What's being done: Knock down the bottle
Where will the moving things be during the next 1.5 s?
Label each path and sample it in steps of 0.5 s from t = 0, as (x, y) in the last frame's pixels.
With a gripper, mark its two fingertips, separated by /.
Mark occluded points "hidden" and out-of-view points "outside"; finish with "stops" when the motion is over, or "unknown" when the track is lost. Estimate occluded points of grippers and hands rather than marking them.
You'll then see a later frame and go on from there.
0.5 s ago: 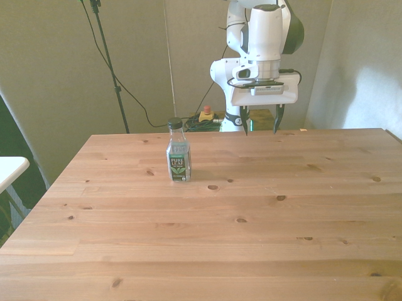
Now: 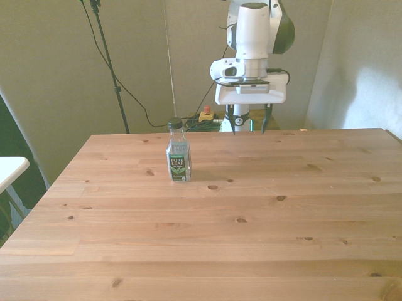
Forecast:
white robot gripper with black fingers: (234, 135)/(262, 134) (195, 124)/(213, 125) (173, 124)/(179, 125) (170, 123)/(173, 123)

